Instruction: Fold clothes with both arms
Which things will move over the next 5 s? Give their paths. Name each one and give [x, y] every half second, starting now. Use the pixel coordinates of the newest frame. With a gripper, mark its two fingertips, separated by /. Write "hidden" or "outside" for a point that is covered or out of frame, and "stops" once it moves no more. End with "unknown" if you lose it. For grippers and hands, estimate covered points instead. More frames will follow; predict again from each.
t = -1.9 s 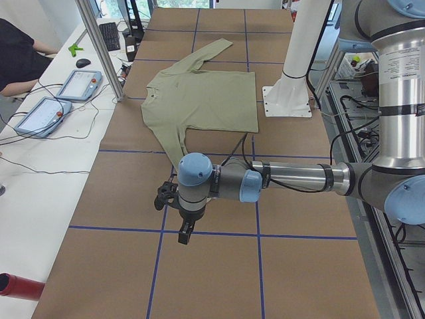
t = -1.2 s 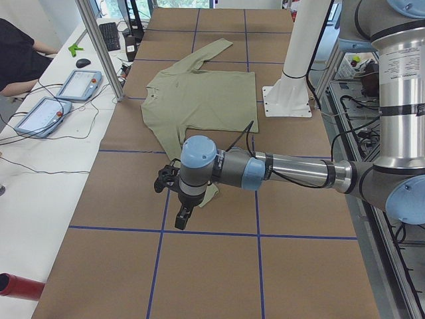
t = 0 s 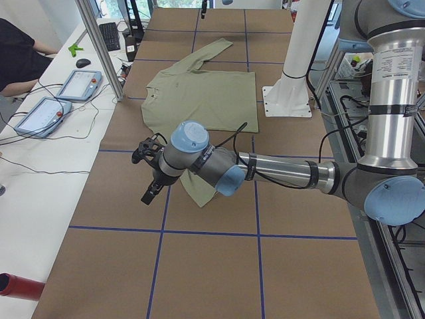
robot's right gripper: [202, 19]/[202, 16] [211, 29]/[212, 26] [218, 37]/[218, 33] [220, 40]/[220, 37] [222, 41]/[222, 38] [221, 40]/[221, 40] [219, 39]/[219, 39] [209, 33]/[209, 33] [193, 32]/[193, 32] [174, 43]/[174, 43] [164, 66]/[165, 66]

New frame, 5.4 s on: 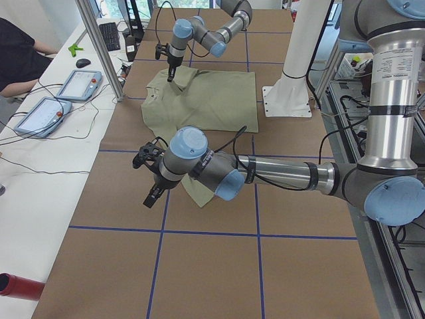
robot's left gripper: [149, 203]/[163, 183] [149, 203]/[163, 183] [149, 203]/[163, 183] [148, 204]/[163, 184] [161, 203]/[172, 184] [185, 198]/[191, 179] [201, 198]/[206, 180] [210, 195]/[216, 179] [212, 197]/[217, 184] [214, 195]/[216, 188] [214, 189]/[214, 189]
robot's right gripper: [169, 82]/[169, 82] [173, 90]/[173, 89] [169, 96]/[170, 91] [165, 94]/[166, 84] [159, 66]/[161, 57] [165, 45]/[165, 37] [168, 42]/[168, 35] stops

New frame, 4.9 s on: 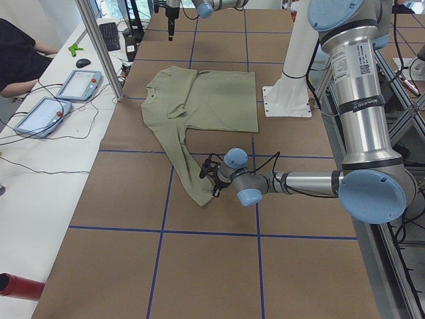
olive green long-sleeve shirt: [195, 110] [195, 108] [195, 105] [195, 103] [196, 101] stops
robot's left gripper: [215, 191]/[215, 190] [199, 171]/[199, 171] [170, 131]/[170, 131] [158, 82]/[158, 81] [166, 64]/[166, 63] [180, 61]/[180, 60] [186, 62]/[186, 61] [189, 65]/[192, 59] [186, 76]/[192, 63] [174, 99]/[183, 87] [163, 114]/[175, 102]
robot's right gripper: [170, 42]/[170, 34] [170, 42]/[170, 34] [170, 41]/[169, 34] [170, 40]/[169, 32] [171, 25]/[171, 19] [174, 19]/[173, 14] [174, 19]/[173, 13] [174, 20]/[173, 14] [173, 32]/[173, 26] [174, 54]/[174, 46] [183, 81]/[182, 70]

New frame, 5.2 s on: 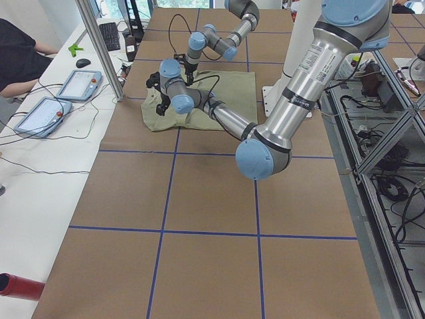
robot's left gripper: [163, 115]/[174, 103] [163, 115]/[174, 104] [163, 115]/[174, 103] [162, 115]/[174, 104] [162, 115]/[174, 104] [163, 115]/[174, 103] [163, 114]/[175, 102] [163, 114]/[174, 102] [168, 115]/[178, 102] [201, 113]/[206, 98] [233, 118]/[234, 103]
robot's right gripper: [188, 86]/[186, 75] [192, 91]/[190, 81] [193, 91]/[192, 85] [195, 93]/[194, 87] [194, 91]/[194, 90] [188, 85]/[188, 85] [181, 70]/[181, 70] [181, 68]/[181, 68] [185, 74]/[184, 66] [211, 64]/[213, 59] [236, 70]/[238, 66]

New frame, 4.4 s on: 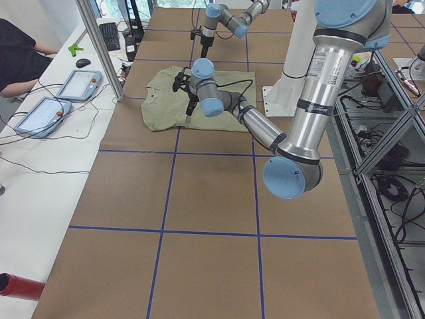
robot's left gripper: [189, 114]/[196, 99] [226, 115]/[227, 100] [241, 124]/[241, 110] [249, 132]/[248, 119] [252, 134]/[251, 122] [253, 133]/[252, 125] [255, 133]/[254, 125] [255, 128]/[255, 127] [253, 118]/[253, 117] [249, 113]/[249, 113] [248, 113]/[248, 113]
robot's right gripper: [201, 66]/[203, 60] [230, 69]/[232, 64] [242, 71]/[244, 67] [242, 71]/[244, 67] [242, 71]/[244, 67] [242, 71]/[244, 67] [242, 71]/[244, 67] [242, 71]/[244, 68] [241, 72]/[245, 69] [245, 74]/[250, 72] [249, 75]/[254, 73]

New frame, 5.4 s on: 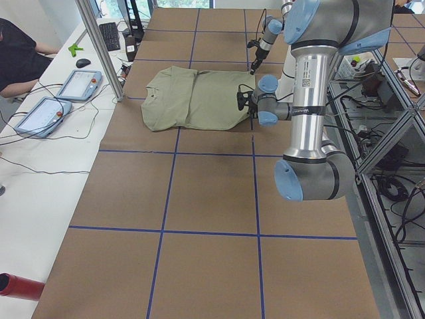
robot's left gripper: [249, 113]/[249, 112] [252, 107]/[252, 106] [265, 82]/[265, 82] [238, 82]/[238, 82] [201, 91]/[201, 90] [182, 103]/[183, 103] [172, 114]/[172, 113] [171, 118]/[171, 118] [171, 121]/[172, 118] [182, 120]/[188, 106] [206, 124]/[210, 110]
robot's right gripper: [251, 74]/[252, 74] [253, 62]/[254, 62] [258, 41]/[259, 41] [243, 40]/[244, 39] [216, 43]/[216, 43] [189, 54]/[189, 54] [176, 63]/[176, 63] [175, 63]/[175, 62] [177, 67]/[179, 62] stops

